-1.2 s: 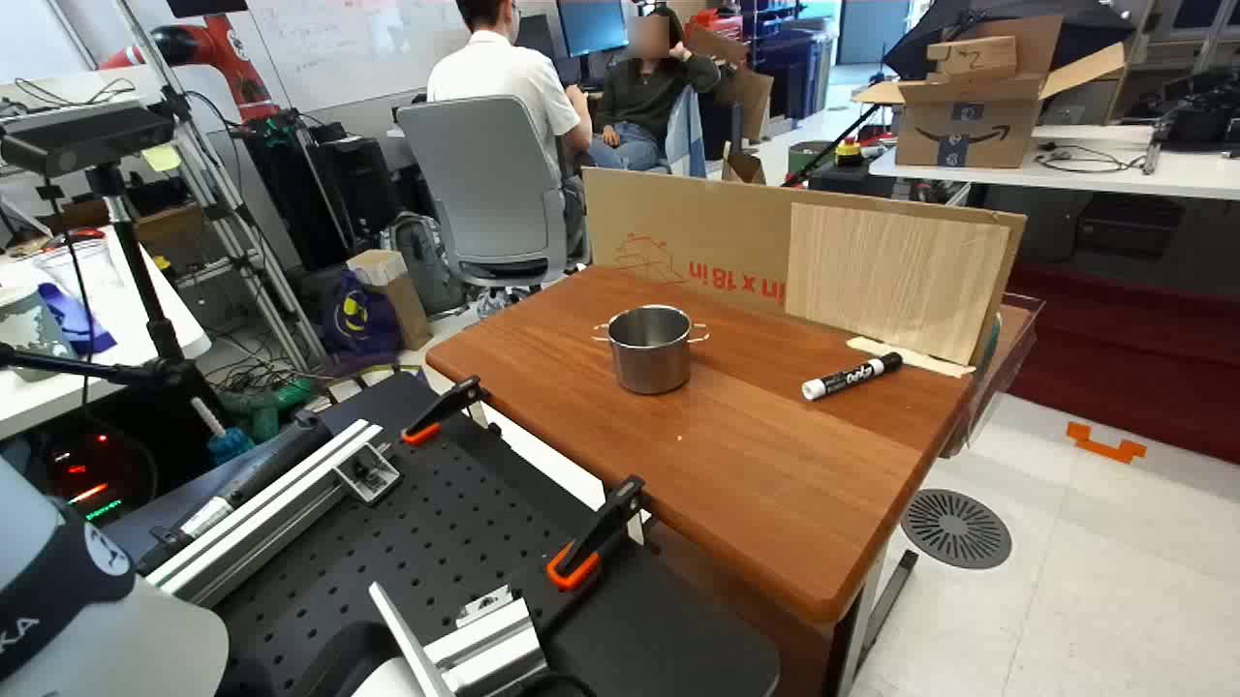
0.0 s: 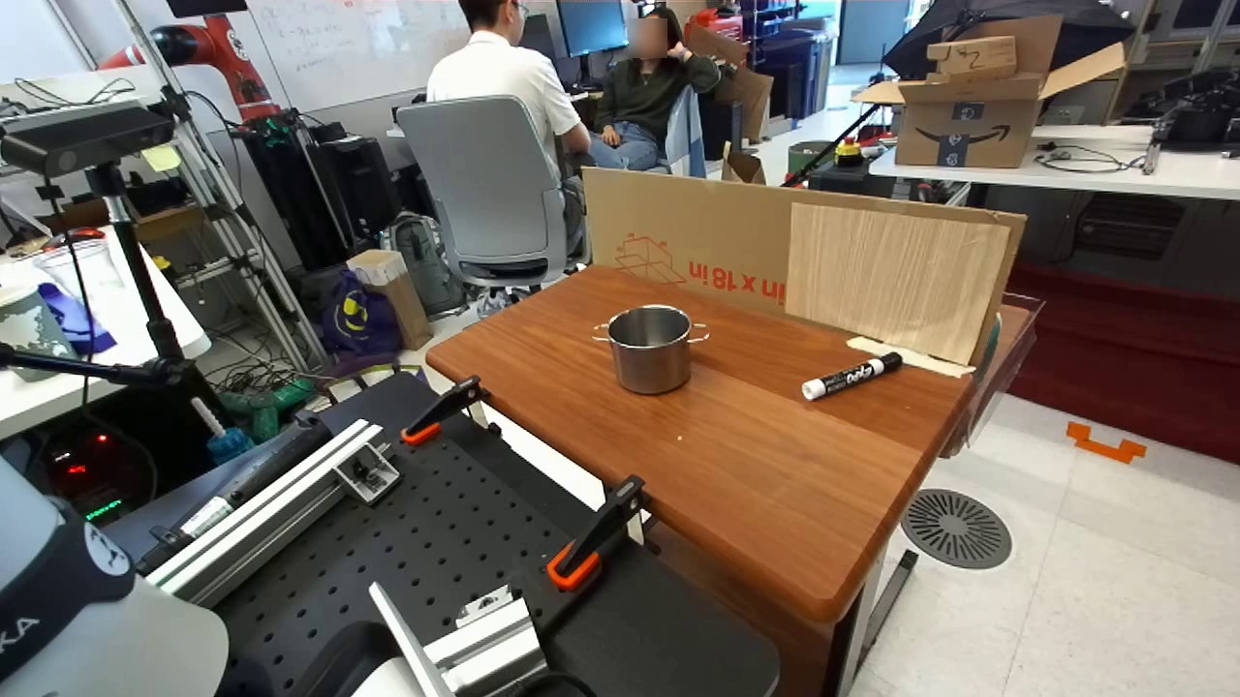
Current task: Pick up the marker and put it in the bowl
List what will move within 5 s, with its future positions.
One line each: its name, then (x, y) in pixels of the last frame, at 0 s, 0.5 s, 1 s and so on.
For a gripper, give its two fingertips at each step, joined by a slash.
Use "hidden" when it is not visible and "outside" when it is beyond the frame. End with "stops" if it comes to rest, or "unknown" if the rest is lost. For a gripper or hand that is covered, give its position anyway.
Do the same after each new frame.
gripper: outside outside outside outside (760, 94)/(682, 44) (842, 199)/(783, 153) (882, 287)/(832, 239) (889, 354)/(845, 306) (894, 382)/(851, 334) (899, 392)/(861, 351) (900, 389)/(879, 367)

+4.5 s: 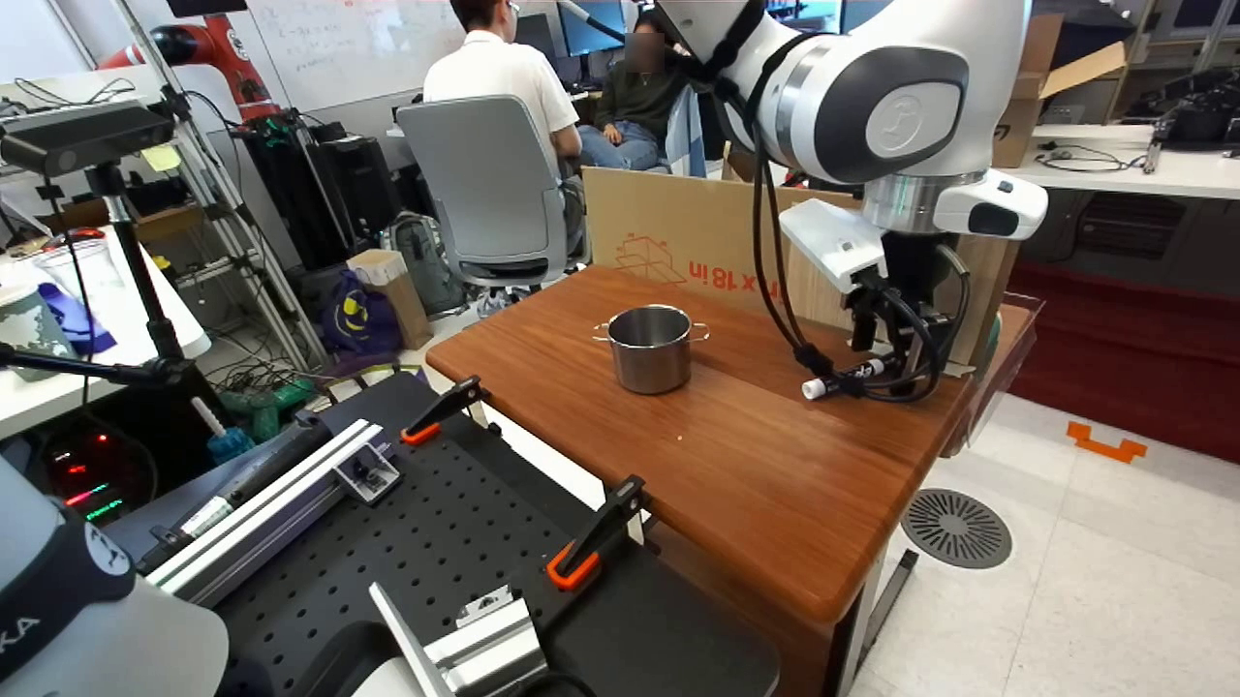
black marker with white end: (852, 376) (854, 375) (856, 368) (849, 314) (799, 257) (757, 270) (716, 282) (682, 302) (668, 329) stops
gripper: (900, 393)/(862, 352) (900, 388)/(880, 368) (897, 379)/(887, 369) (918, 304)/(907, 295) (839, 237)/(827, 229) (772, 241)/(762, 233) (749, 233)/(738, 227) (723, 275)/(713, 270) (713, 309)/(697, 300) (725, 319)/(684, 297) (732, 302)/(686, 277)

